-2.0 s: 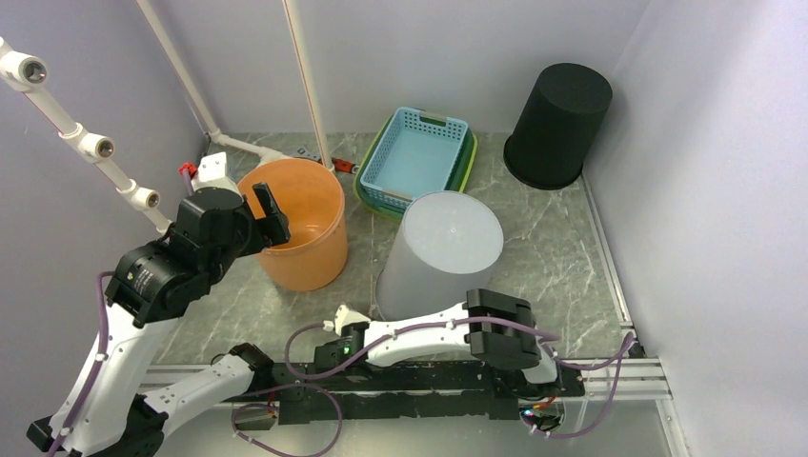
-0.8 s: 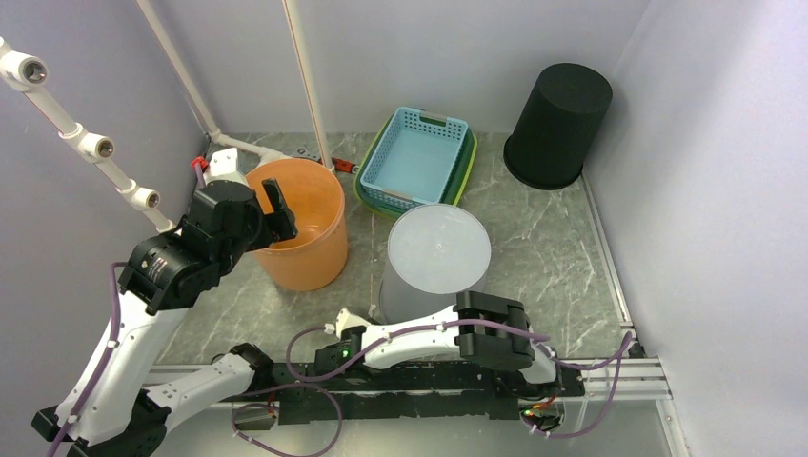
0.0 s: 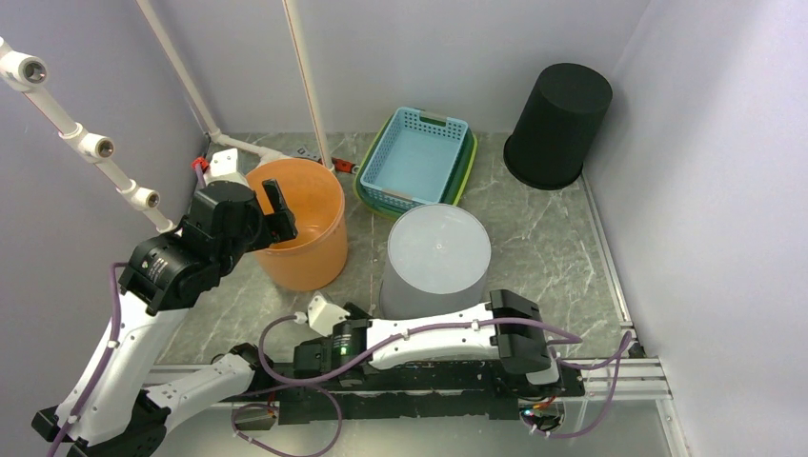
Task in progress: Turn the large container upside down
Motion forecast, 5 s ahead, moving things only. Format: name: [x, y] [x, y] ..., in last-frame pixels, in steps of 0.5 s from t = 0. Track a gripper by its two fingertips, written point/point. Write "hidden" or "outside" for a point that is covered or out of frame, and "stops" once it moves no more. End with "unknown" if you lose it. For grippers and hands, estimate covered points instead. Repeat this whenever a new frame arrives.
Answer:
grey bucket: [436, 265] [448, 262] [461, 260] [466, 259] [472, 256] [502, 249] [528, 244] [528, 244] [541, 233] [565, 212] [574, 203]
robot's right gripper: [373, 334]/[382, 321] [379, 318]/[389, 304] [397, 309]/[411, 295] [371, 304]/[396, 289] [374, 286]/[401, 275] [431, 273]/[463, 267] [442, 287]/[476, 285] [475, 287]/[516, 293] [522, 237]/[562, 257] [552, 215]/[588, 239] [556, 207]/[591, 229]

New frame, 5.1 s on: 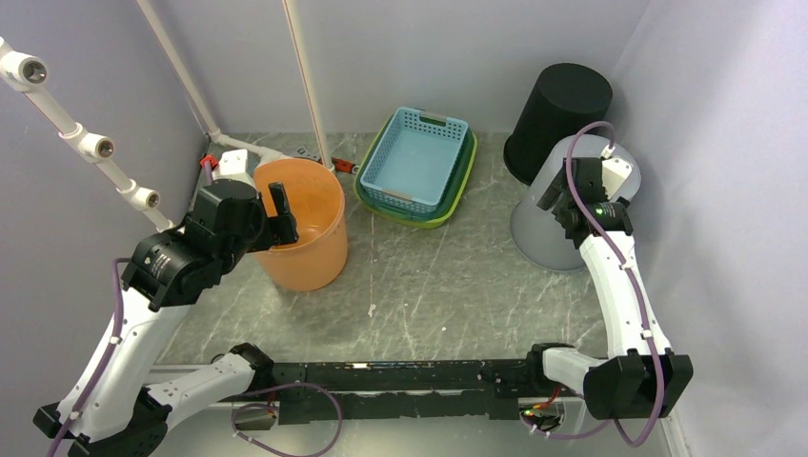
orange bucket: [295, 223] [295, 223] [295, 223] [295, 223] [295, 223] [295, 223] [295, 223] [295, 223] [301, 226] [319, 235] [336, 244]
robot's left gripper: [250, 227]/[294, 220] [250, 230]/[294, 224] [255, 230]/[299, 224] [257, 232]/[300, 226] [255, 231]/[298, 225] [250, 229]/[295, 223] [221, 227]/[265, 218] [213, 229]/[253, 214] [238, 237]/[255, 230] [254, 240]/[256, 240] [278, 241]/[280, 240]
robot's right gripper: [557, 205]/[592, 227] [566, 201]/[601, 224] [560, 197]/[594, 218] [559, 192]/[594, 215] [540, 201]/[570, 223] [459, 216]/[487, 227] [393, 233]/[423, 234] [385, 243]/[416, 243] [386, 252]/[415, 250] [389, 248]/[418, 248] [395, 238]/[425, 241]

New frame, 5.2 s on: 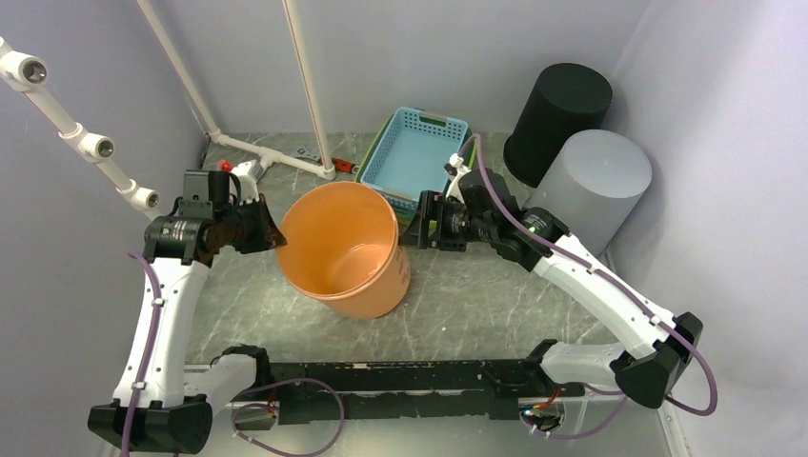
orange bucket: [345, 249] [348, 260] [356, 261] [367, 260] [394, 255] [422, 249] [452, 254] [433, 253] [427, 254] [426, 257] [421, 266]
robot's left gripper: [284, 241]/[285, 240] [290, 245]/[292, 245] [304, 245]/[305, 245] [308, 243]/[310, 242] [314, 235]/[332, 233] [303, 232]/[334, 227] [295, 232]/[328, 227] [342, 238]/[365, 230] [368, 243]/[369, 243] [358, 260]/[359, 260] [358, 276]/[358, 276]
robot's right gripper: [399, 241]/[424, 243] [415, 232]/[440, 235] [407, 242]/[424, 244] [411, 242]/[421, 242] [429, 240]/[434, 240] [475, 233]/[480, 233] [502, 235]/[507, 235] [489, 232]/[493, 231] [477, 228]/[481, 228] [427, 235]/[454, 232] [436, 237]/[471, 232]

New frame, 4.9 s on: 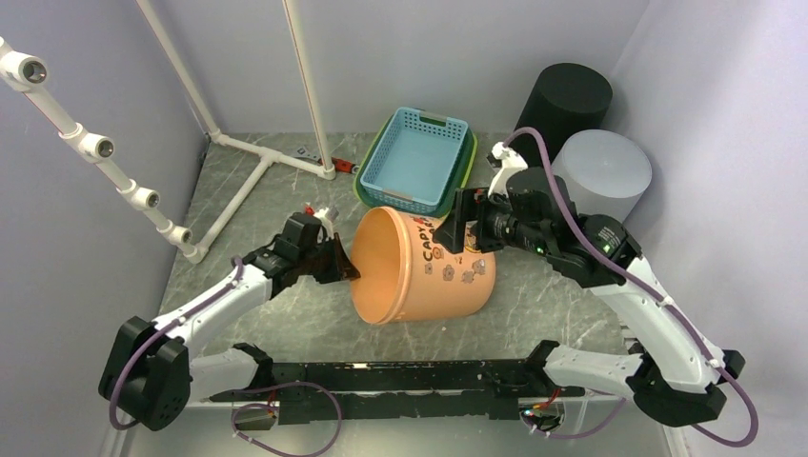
orange bucket: [422, 265] [418, 270] [403, 276] [399, 274] [396, 272] [395, 271] [395, 271] [395, 271] [386, 270] [377, 269] [367, 264]
robot's left gripper: [357, 275]/[357, 275] [358, 285]/[359, 285] [341, 295]/[349, 293] [322, 287]/[347, 281] [278, 280]/[310, 264] [314, 233]/[343, 223] [326, 247]/[348, 242] [340, 249]/[346, 247] [340, 244]/[342, 244] [323, 241]/[324, 240] [307, 237]/[308, 236]
robot's right gripper: [435, 233]/[470, 229] [425, 254]/[457, 247] [425, 251]/[458, 245] [425, 248]/[458, 243] [422, 243]/[455, 240] [421, 243]/[454, 240] [421, 244]/[454, 241] [422, 247]/[455, 245] [426, 250]/[463, 247] [435, 241]/[474, 240] [431, 242]/[469, 241]

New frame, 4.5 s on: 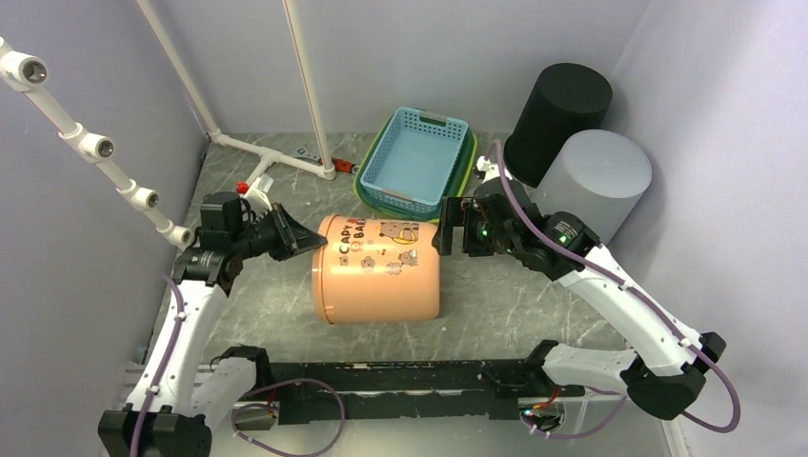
orange bucket: [376, 269] [366, 264] [364, 263] [365, 262] [366, 262] [375, 261] [395, 261] [404, 261] [398, 267] [385, 280] [374, 293]
robot's left gripper: [322, 241]/[323, 240] [306, 237]/[307, 236] [301, 241]/[302, 240] [297, 236]/[298, 235] [302, 233]/[302, 232] [319, 225]/[319, 224] [340, 221]/[341, 220] [345, 225]/[346, 224] [340, 227]/[341, 226] [324, 236]/[325, 235] [323, 265]/[323, 265]
robot's right gripper: [435, 241]/[474, 240] [430, 242]/[468, 240] [392, 247]/[422, 246] [382, 250]/[409, 248] [385, 249]/[414, 246] [398, 254]/[428, 252] [415, 249]/[448, 247] [414, 242]/[448, 240] [402, 236]/[438, 230] [378, 227]/[414, 218] [324, 255]/[357, 243]

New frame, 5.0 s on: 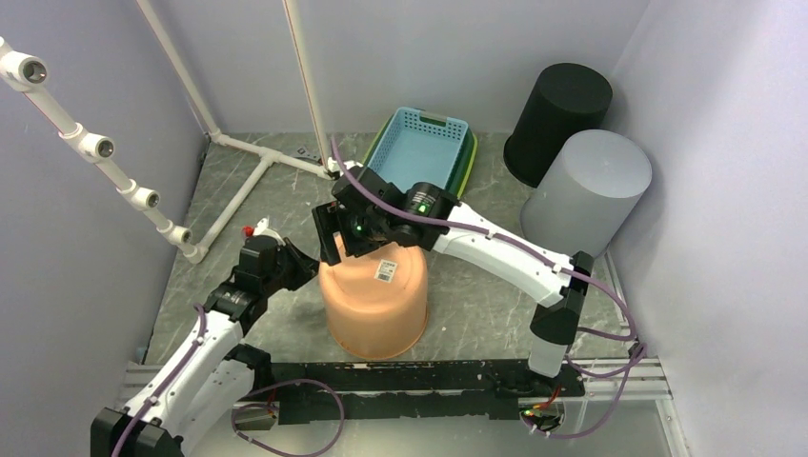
orange bucket: [374, 293] [374, 293] [374, 293] [376, 290] [382, 289] [453, 280] [464, 280] [475, 279] [500, 279] [524, 279] [550, 282]
robot's left gripper: [323, 265]/[323, 265] [309, 269]/[321, 261] [256, 251]/[290, 237] [223, 263]/[261, 243] [202, 272]/[239, 245] [217, 265]/[255, 242] [228, 264]/[266, 244] [210, 274]/[247, 250] [219, 266]/[256, 243] [216, 267]/[254, 243] [226, 262]/[263, 240]
robot's right gripper: [323, 255]/[356, 243] [326, 253]/[360, 236] [353, 266]/[385, 233] [317, 273]/[351, 239] [326, 272]/[365, 247] [409, 253]/[453, 243] [371, 227]/[416, 219] [375, 267]/[417, 265] [419, 272]/[460, 277] [411, 264]/[449, 268] [456, 288]/[493, 295]

